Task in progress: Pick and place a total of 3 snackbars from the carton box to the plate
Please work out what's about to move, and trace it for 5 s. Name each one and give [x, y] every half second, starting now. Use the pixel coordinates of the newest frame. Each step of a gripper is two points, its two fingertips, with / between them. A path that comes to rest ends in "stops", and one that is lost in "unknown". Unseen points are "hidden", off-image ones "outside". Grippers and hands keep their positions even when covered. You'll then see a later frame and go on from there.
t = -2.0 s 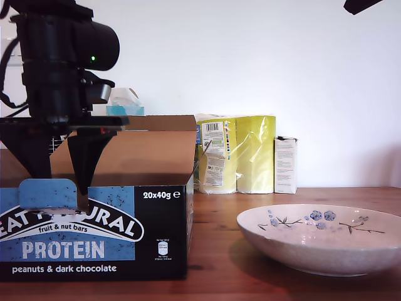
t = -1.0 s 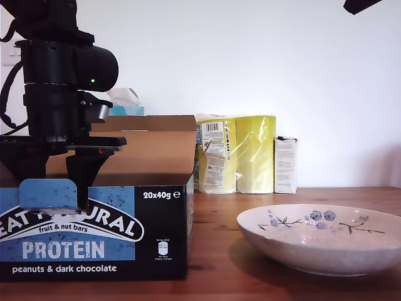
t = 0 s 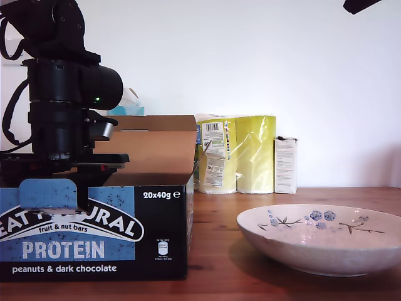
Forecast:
blue wrapped snack bar: hidden hidden hidden [253, 46] [331, 89] [348, 204] [355, 211] [353, 228] [351, 238] stops
left gripper: [41, 225]/[83, 226] [50, 224]/[73, 224] [98, 176]/[121, 173] [201, 84]/[225, 74] [318, 89]/[348, 77] [334, 198]/[368, 200] [340, 209]/[377, 211] [359, 145]/[381, 143] [320, 73]/[329, 69] [214, 112]/[219, 110] [120, 128]/[125, 126]

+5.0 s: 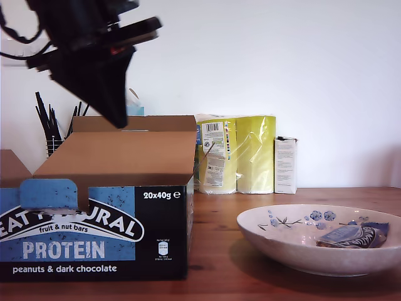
black and blue carton box: [88, 204] [88, 204] [88, 204] [88, 204] [88, 204] [88, 204] [88, 204] [88, 204] [93, 203] [103, 203] [105, 203]
left gripper: [120, 128]/[125, 126] [76, 135]/[82, 135] [33, 144]/[39, 144] [32, 158]/[52, 164] [19, 171]/[65, 184] [12, 190]/[66, 203] [6, 201]/[62, 216] [0, 207]/[56, 227] [5, 214]/[68, 226] [24, 219]/[82, 225] [44, 220]/[78, 224]

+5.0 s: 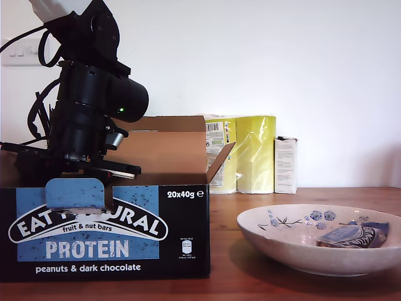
blue wrapped snack bar: hidden hidden [110, 143] [255, 89] [308, 111] [300, 182] [301, 207] [304, 225] [305, 229] stops
left gripper: [44, 220]/[78, 224] [49, 196]/[77, 200] [110, 141]/[135, 142] [248, 90]/[274, 82] [299, 109]/[327, 102] [293, 176]/[322, 176] [293, 190]/[324, 191] [302, 174]/[326, 173] [249, 155]/[265, 155] [181, 138]/[189, 137] [101, 152]/[107, 152]

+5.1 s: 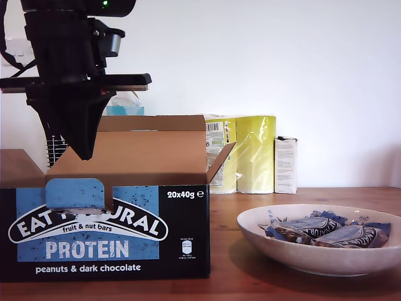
blue wrapped snack bar: hidden hidden hidden hidden hidden hidden hidden hidden [142, 124] [293, 47] [342, 125]
left gripper: [83, 159]/[90, 159] [71, 187]/[96, 186] [62, 218]/[100, 218] [60, 222]/[98, 223] [60, 230]/[95, 231] [66, 232]/[93, 232] [70, 232]/[94, 232] [82, 187]/[108, 185] [139, 113]/[161, 112] [296, 37]/[313, 31] [351, 134]/[363, 116]

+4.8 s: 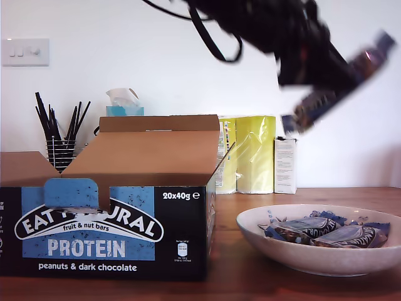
blue wrapped snack bar: [338, 85] [345, 158] [348, 162] [349, 171] [347, 192] [344, 212] [343, 226] stops
left gripper: [347, 92]/[358, 80] [354, 168]/[366, 145] [357, 170]/[369, 148] [358, 172]/[369, 151] [352, 172]/[361, 152] [347, 172]/[353, 153] [317, 161]/[321, 145] [230, 124]/[234, 114] [144, 86]/[147, 82] [75, 71]/[79, 68] [23, 71]/[26, 65]
right gripper: outside outside outside outside outside outside outside outside [347, 10]/[350, 15] [363, 12]/[366, 18] [375, 14]/[378, 20]

